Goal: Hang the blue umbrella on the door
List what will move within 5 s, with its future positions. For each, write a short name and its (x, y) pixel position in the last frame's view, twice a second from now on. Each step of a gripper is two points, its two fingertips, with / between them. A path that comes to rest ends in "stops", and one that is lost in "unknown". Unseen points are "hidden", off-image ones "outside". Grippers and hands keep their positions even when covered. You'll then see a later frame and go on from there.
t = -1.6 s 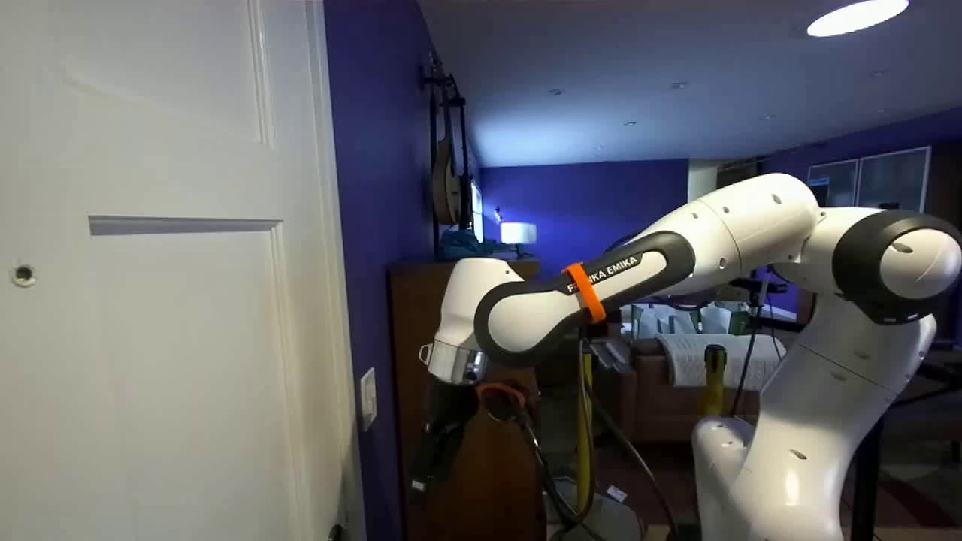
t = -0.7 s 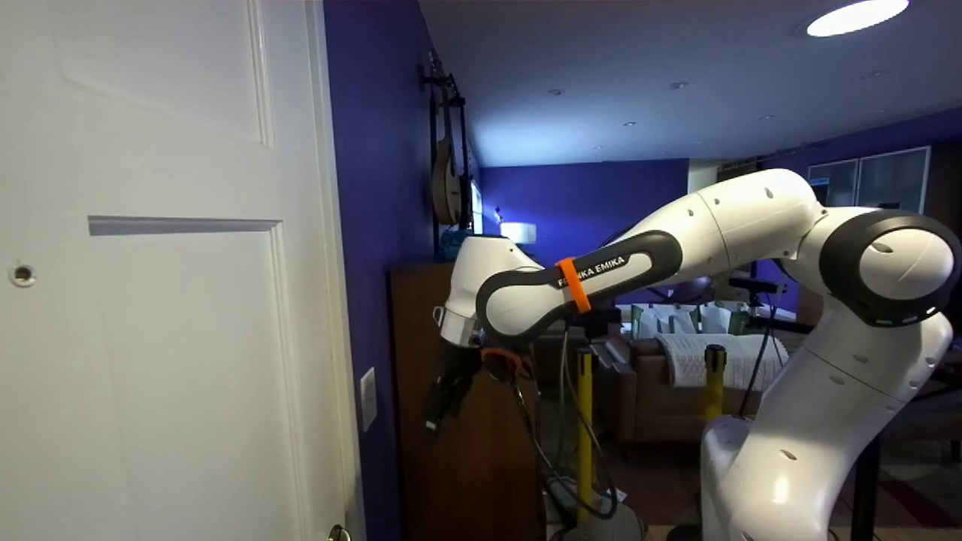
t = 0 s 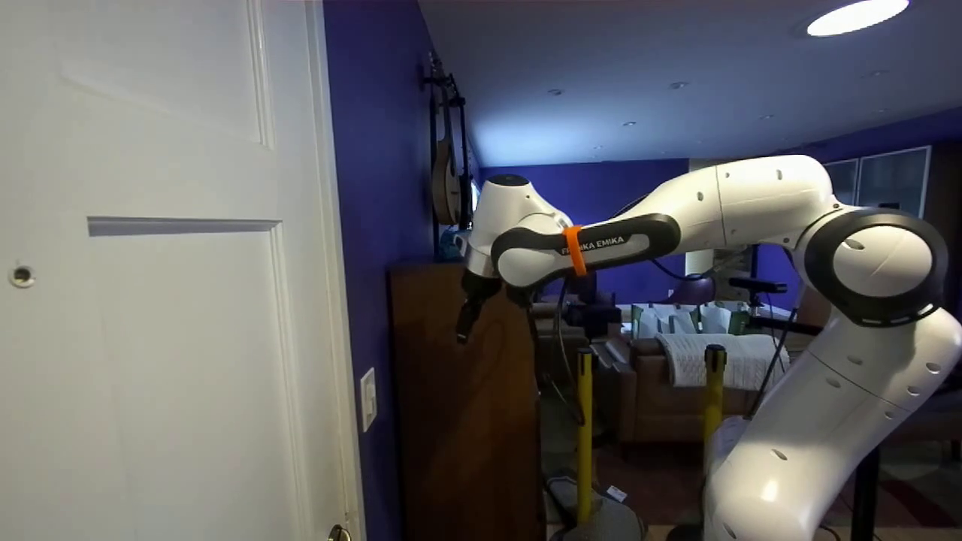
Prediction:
gripper: (474, 316)/(461, 340) (471, 312)/(459, 336) (476, 259)/(465, 279) (481, 229)/(466, 244) (481, 227)/(466, 242) (485, 222)/(478, 240) (488, 217)/(483, 235) (488, 217)/(482, 236) (497, 228)/(492, 246) (493, 236)/(491, 253) (483, 248)/(483, 257)

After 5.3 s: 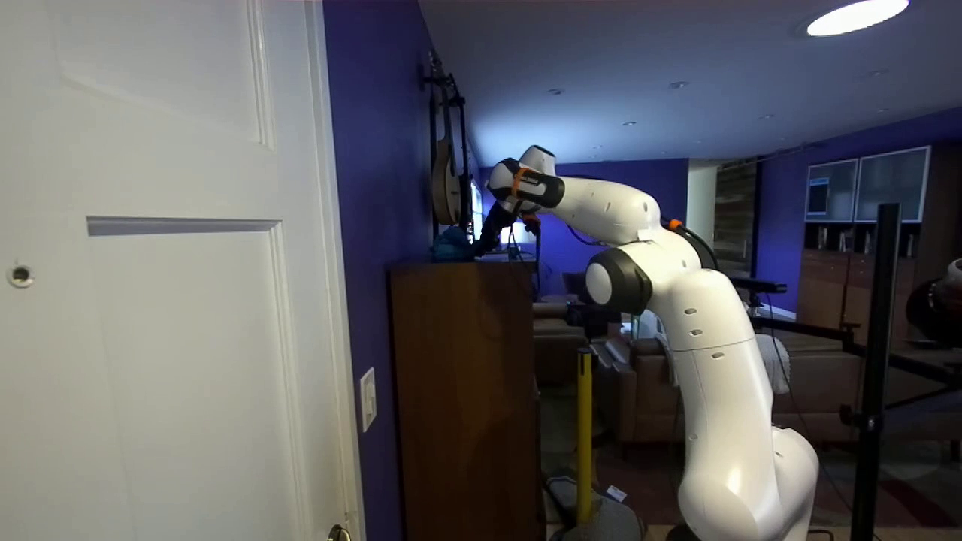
gripper: (479, 248)/(480, 255) (477, 249)/(478, 255) (486, 247)/(486, 252) (496, 248)/(496, 253) (503, 244)/(500, 253) (517, 238)/(511, 249) (493, 240)/(488, 252) (470, 242)/(466, 253) (463, 250)/(459, 261) (462, 259)/(461, 264) (469, 262)/(469, 265)

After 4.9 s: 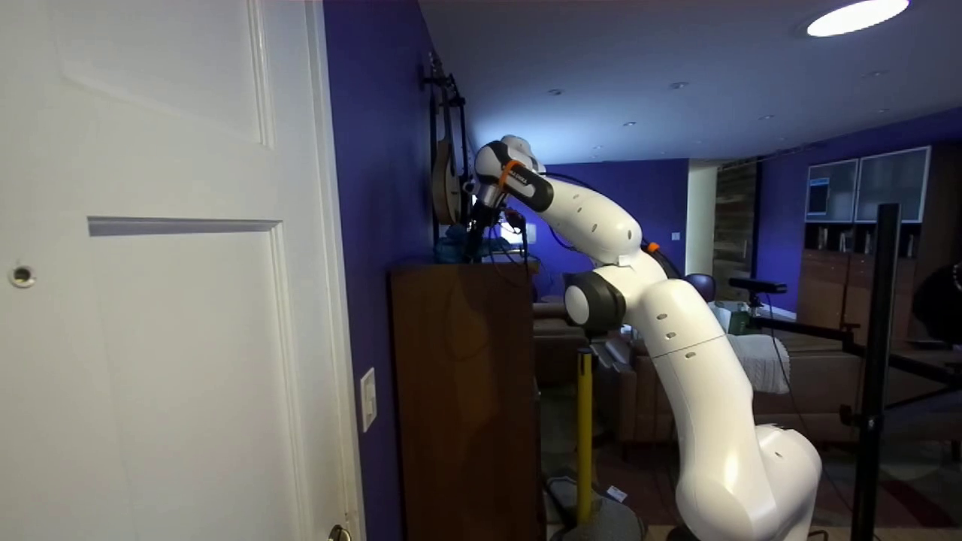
blue umbrella: (472, 245) (481, 241) (490, 237) (478, 229) (462, 228) (457, 235) (456, 244) (436, 245) (417, 252) (408, 263) (431, 247)
gripper: (466, 260)/(466, 265) (478, 265)/(478, 265) (484, 260)/(484, 260) (472, 249)/(472, 249) (445, 247)/(445, 247) (456, 266)/(456, 266) (456, 268)/(456, 268) (427, 271)/(427, 271) (408, 272)/(408, 272) (392, 293)/(392, 293) (420, 279)/(420, 279)

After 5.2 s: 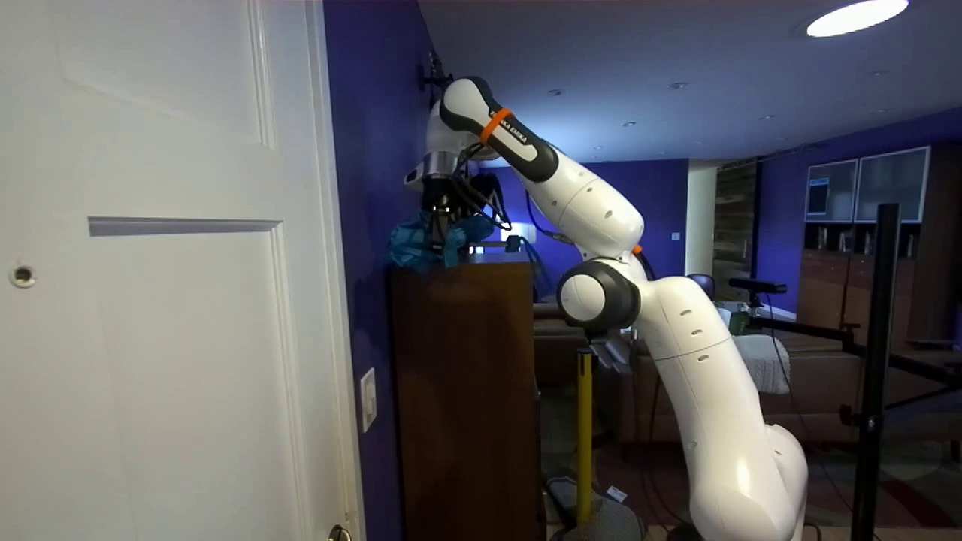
blue umbrella: (440, 240) (440, 235) (442, 233) (443, 233) (439, 242) (436, 244) (437, 244) (440, 259) (429, 288) (415, 308) (407, 315)
gripper: (435, 270)/(435, 270) (446, 264)/(446, 264) (450, 260)/(450, 260) (452, 260)/(452, 260) (449, 268)/(449, 268) (454, 259)/(454, 259) (457, 252)/(457, 252) (454, 269)/(454, 269) (432, 303)/(432, 303) (413, 321)/(413, 321) (412, 322)/(412, 322)

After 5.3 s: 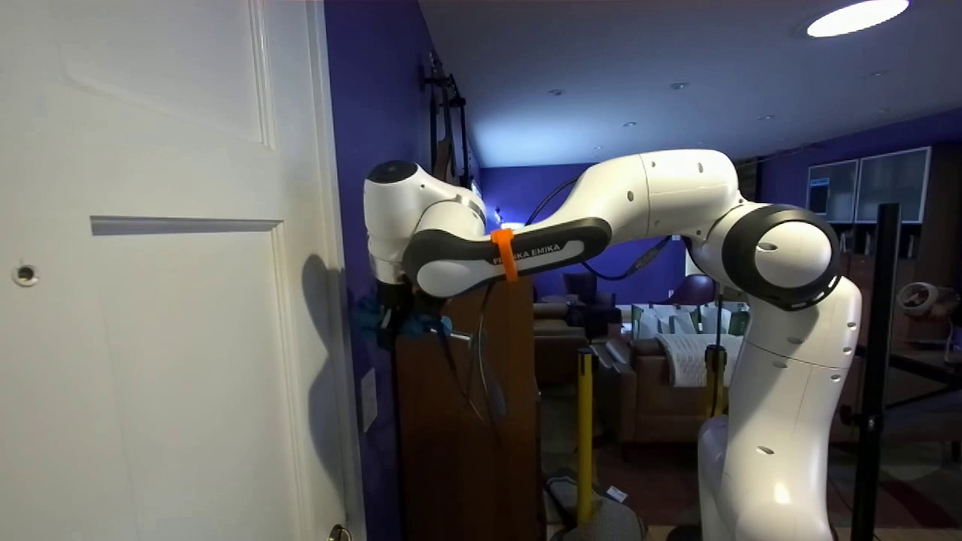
blue umbrella: (401, 320) (417, 370) (406, 391) (400, 397) (394, 405) (381, 425) (371, 437) (359, 449) (344, 464) (330, 478) (313, 485)
gripper: (401, 334)/(401, 334) (413, 374)/(413, 374) (400, 390)/(400, 390) (395, 394)/(395, 394) (393, 406)/(393, 406) (378, 426)/(378, 426) (361, 446)/(361, 446) (359, 449)/(359, 449) (347, 469)/(347, 469) (321, 490)/(321, 490) (304, 488)/(304, 488)

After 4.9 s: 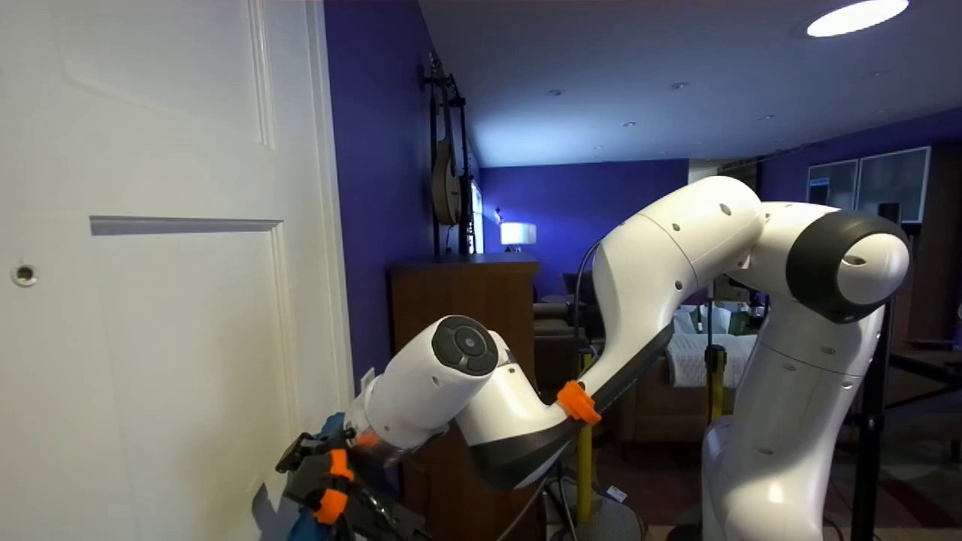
blue umbrella: (319, 488) (293, 485) (274, 494) (279, 502) (295, 510) hidden hidden hidden hidden hidden hidden
gripper: (309, 491)/(309, 491) (279, 484)/(279, 484) (253, 500)/(253, 500) (260, 500)/(260, 500) (281, 507)/(281, 507) (290, 526)/(290, 526) (298, 536)/(298, 536) outside outside outside outside

